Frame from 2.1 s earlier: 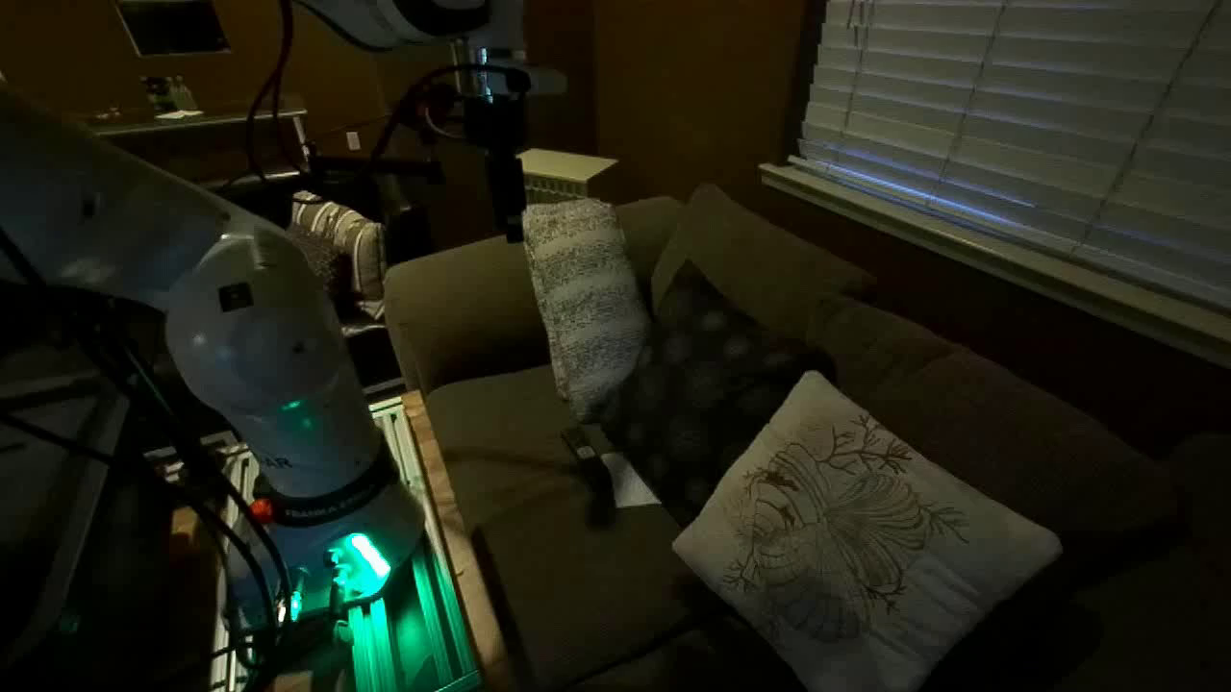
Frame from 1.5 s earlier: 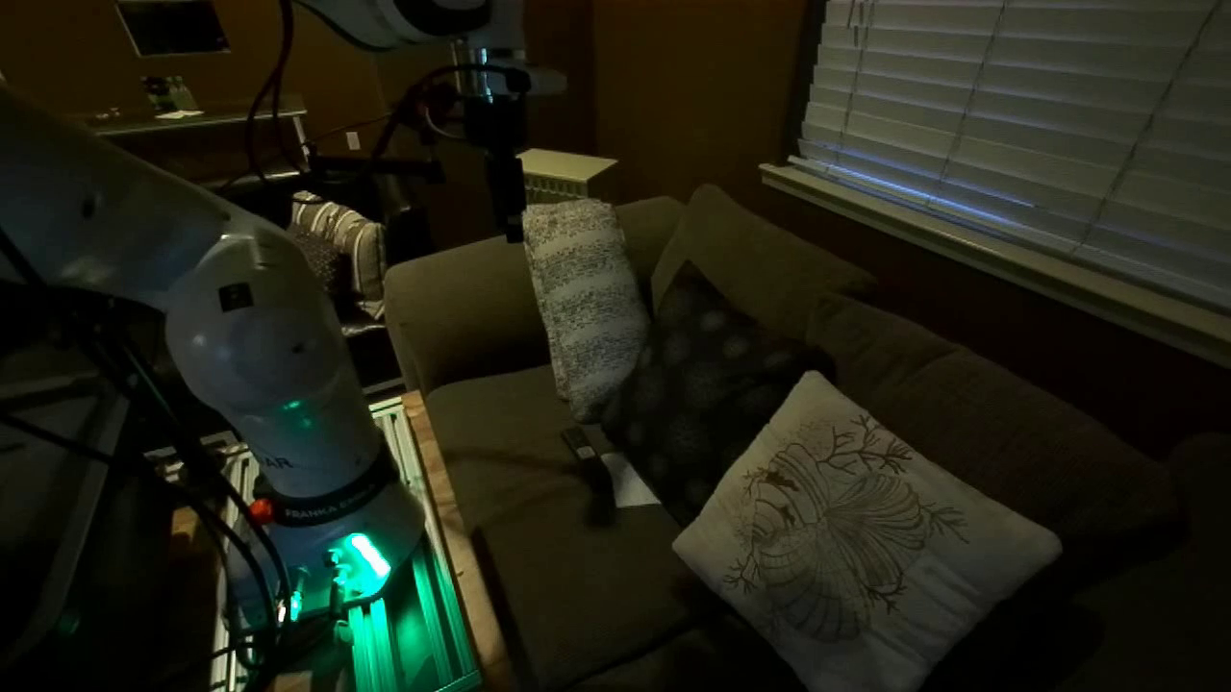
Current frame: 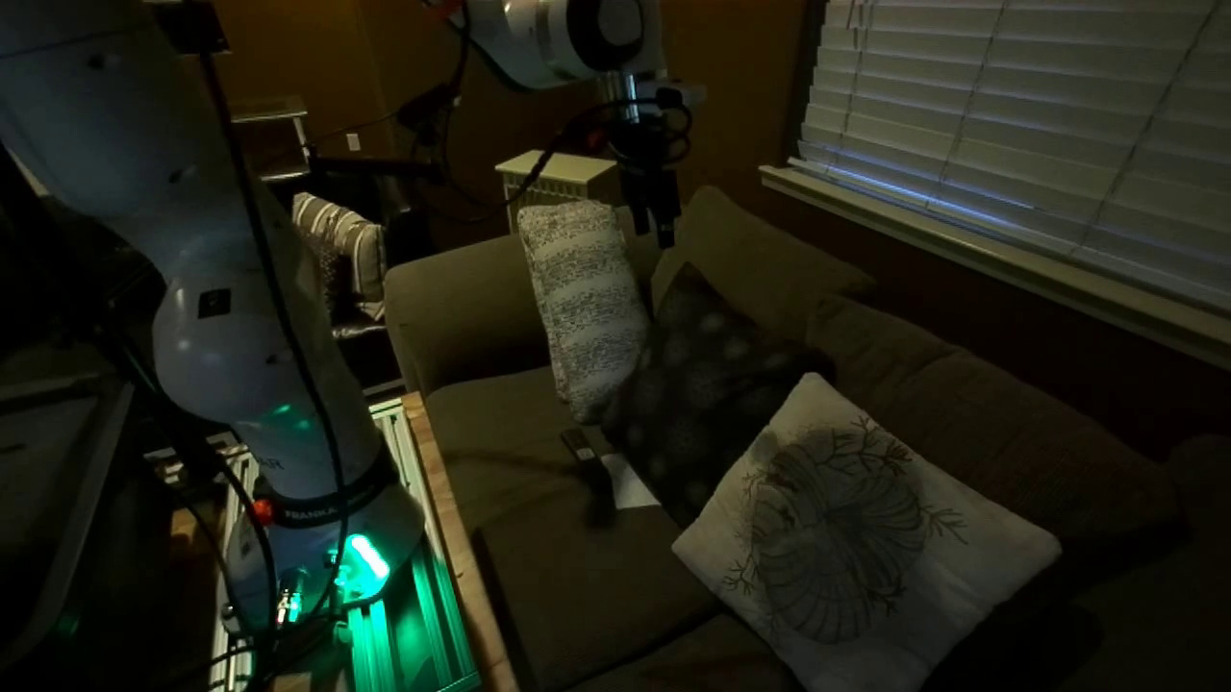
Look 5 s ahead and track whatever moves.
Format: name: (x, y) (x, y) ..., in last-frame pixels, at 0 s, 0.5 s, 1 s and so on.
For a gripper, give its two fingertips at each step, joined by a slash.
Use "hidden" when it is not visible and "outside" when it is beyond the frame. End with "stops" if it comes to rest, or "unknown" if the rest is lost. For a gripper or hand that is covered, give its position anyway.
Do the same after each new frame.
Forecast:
gripper: (669, 245)/(647, 233) (682, 250)/(658, 240) (685, 252)/(661, 243) (700, 261)/(683, 247) (715, 283)/(702, 262) (730, 300)/(720, 277) (742, 308)/(733, 285) (741, 321)/(732, 298) (735, 340)/(728, 318) (733, 336)/(730, 325) (729, 318)/(729, 317)

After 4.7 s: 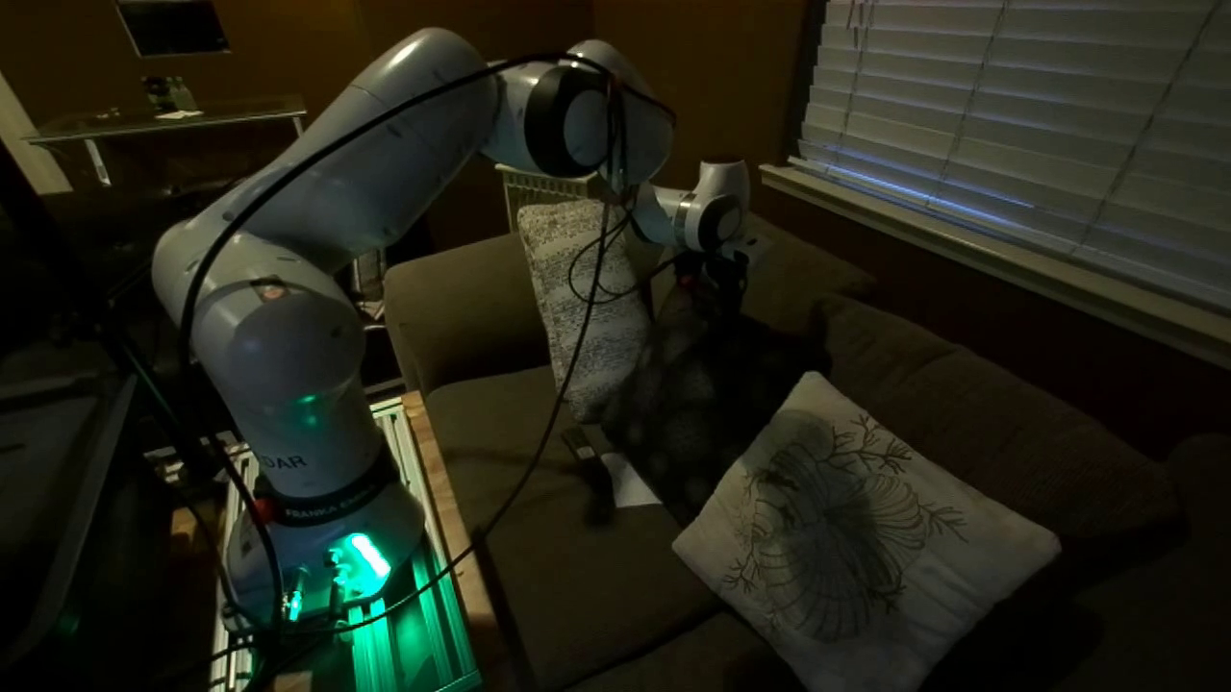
dark dotted pillow: (710, 394) (710, 389) (708, 382) (705, 373) (703, 368) (698, 365) (691, 366) (689, 375) (692, 381) (694, 393) (692, 415)
gripper: (732, 328)/(730, 323) (725, 312)/(725, 311) (700, 295)/(700, 294) (685, 282)/(685, 281) (675, 274)/(676, 273) (676, 268)/(677, 266) (672, 265)/(673, 264) (678, 259)/(679, 258) (693, 257)/(694, 256) (688, 268)/(689, 267) (689, 290)/(690, 289)

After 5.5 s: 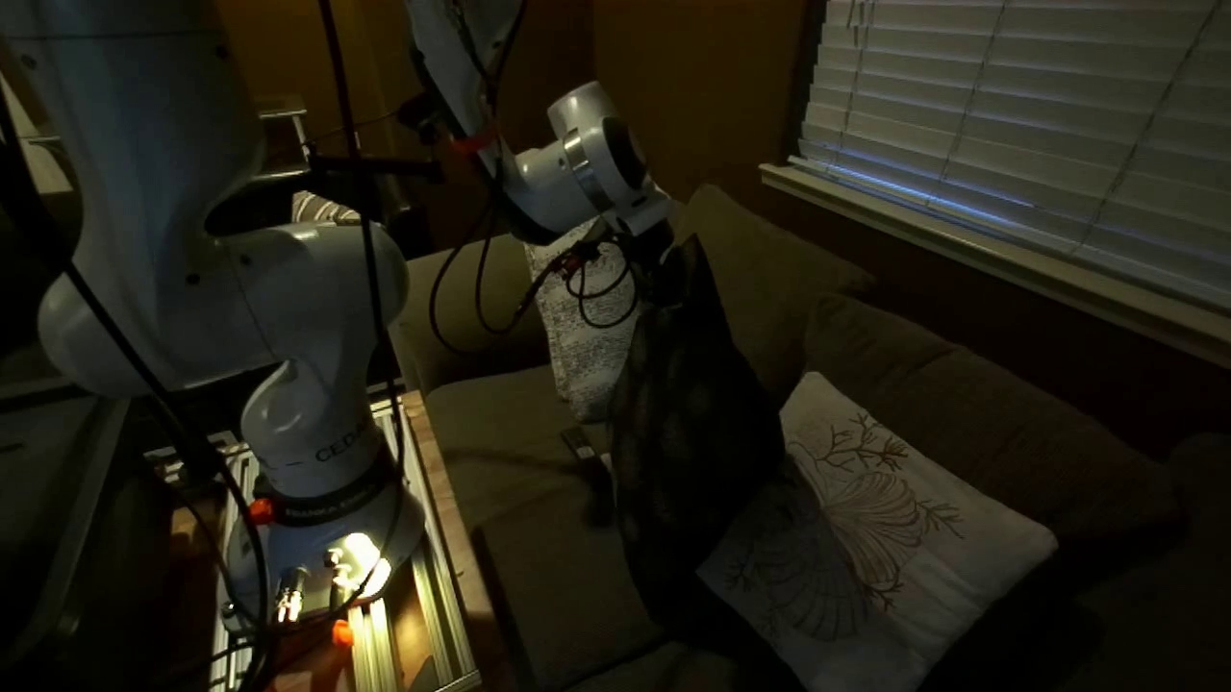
dark dotted pillow: (690, 436) (688, 444) (683, 450) (682, 458) (697, 472) (714, 485) (741, 500) (760, 518) (769, 532) (777, 545) (785, 555)
gripper: (687, 314)/(688, 313) (684, 316)/(685, 315) (670, 339)/(670, 337) (673, 354)/(673, 353) (680, 362)/(680, 361) (696, 356)/(696, 356) (729, 366)/(729, 365) (743, 387)/(743, 386) (751, 414)/(751, 413) (765, 418)/(765, 417) (782, 429)/(782, 429)

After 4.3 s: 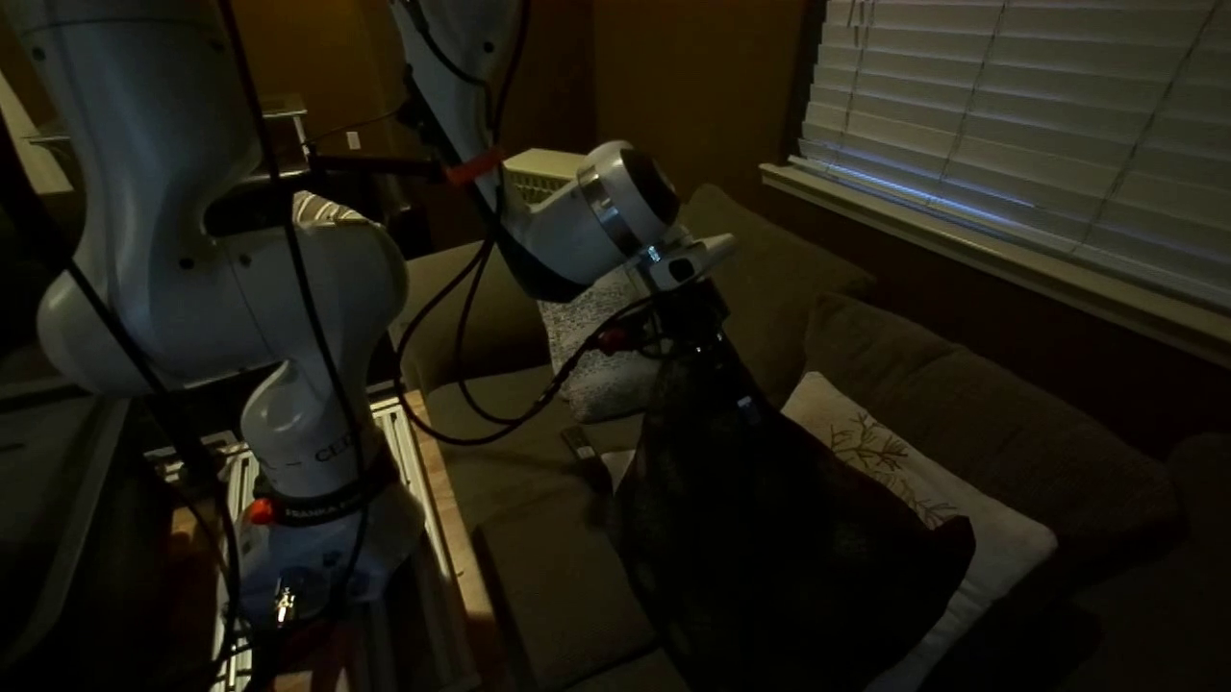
dark dotted pillow: (773, 540) (781, 550) (789, 560) stops
gripper: (759, 419)/(758, 418) (776, 421)/(775, 420) (784, 435)/(783, 435) (780, 444)/(779, 443) (833, 443)/(822, 436) (843, 425)/(828, 411) (836, 422)/(825, 404) (832, 428)/(832, 400) (852, 425)/(857, 392) (871, 425)/(874, 394) (884, 433)/(883, 403)

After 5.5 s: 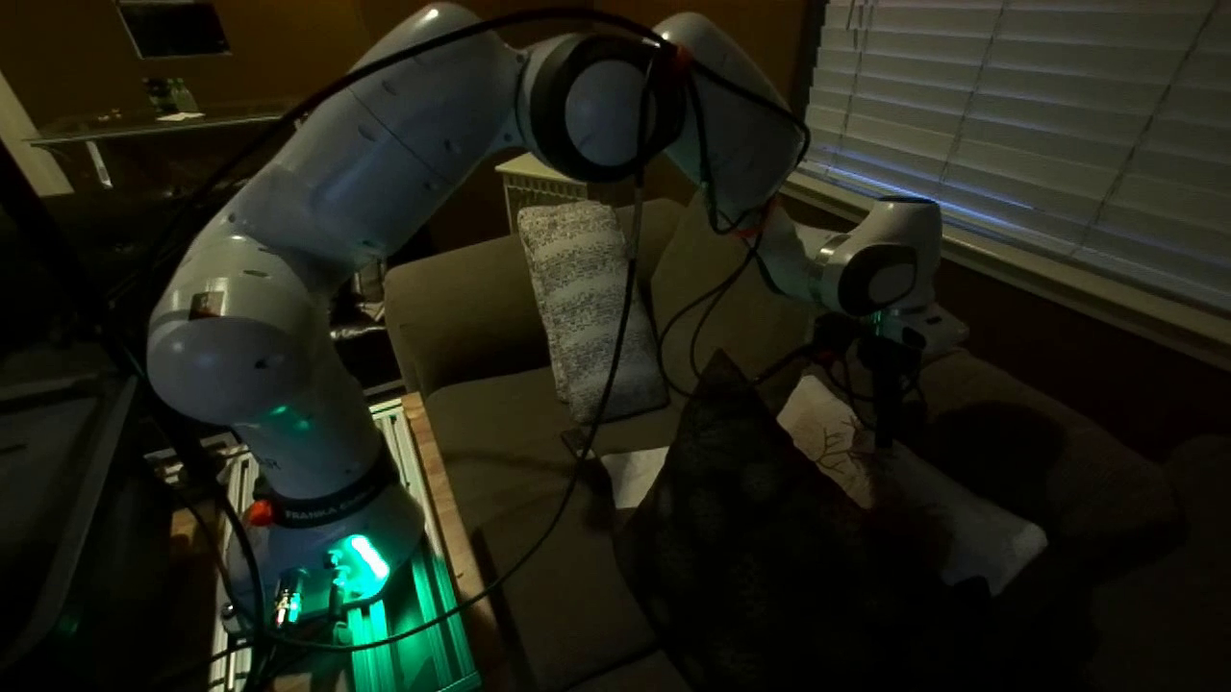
white seashell pillow: (850, 536) (850, 538) (848, 534) (846, 528) (841, 517) (827, 494) (804, 465) (789, 452) (786, 449) (776, 423) (751, 380)
gripper: (885, 444)/(881, 413) (878, 457)/(876, 430) (874, 456)/(874, 442) (866, 445)/(866, 445) (847, 422)/(847, 421) (820, 395)/(821, 394) (779, 369)/(780, 368) (755, 358)/(755, 358) (755, 361)/(755, 360) (746, 338)/(747, 337) (720, 288)/(721, 287)

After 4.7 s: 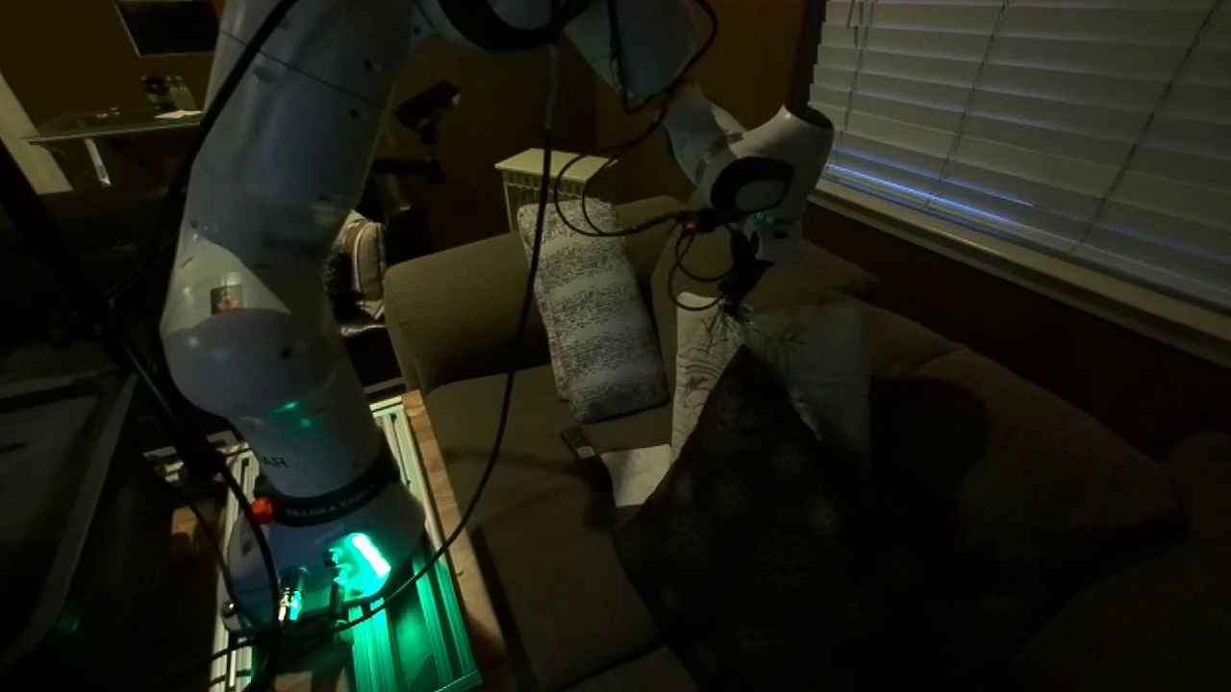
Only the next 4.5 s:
white seashell pillow: (767, 398) (737, 364) (711, 351) (685, 340) (681, 338) (685, 344) (687, 346) (689, 344) (694, 338) (700, 333)
gripper: (731, 314)/(731, 313) (713, 273)/(714, 273) (705, 265)/(706, 264) (691, 268)/(692, 268) (690, 260)/(691, 259) (705, 272)/(706, 271) (711, 276)/(712, 275) (709, 268)/(710, 268) (711, 257)/(712, 257) (714, 255)/(716, 255)

